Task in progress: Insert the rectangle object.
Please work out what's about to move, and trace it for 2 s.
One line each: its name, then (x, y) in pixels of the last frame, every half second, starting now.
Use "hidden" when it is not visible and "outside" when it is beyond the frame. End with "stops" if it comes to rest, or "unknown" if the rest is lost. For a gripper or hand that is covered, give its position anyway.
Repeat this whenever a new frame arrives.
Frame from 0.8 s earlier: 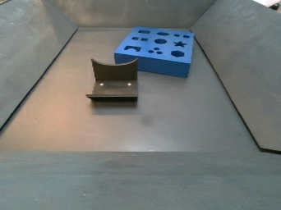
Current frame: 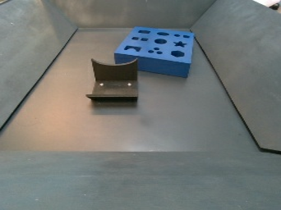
light blue rectangular block: hidden hidden hidden (143, 2) (144, 11)

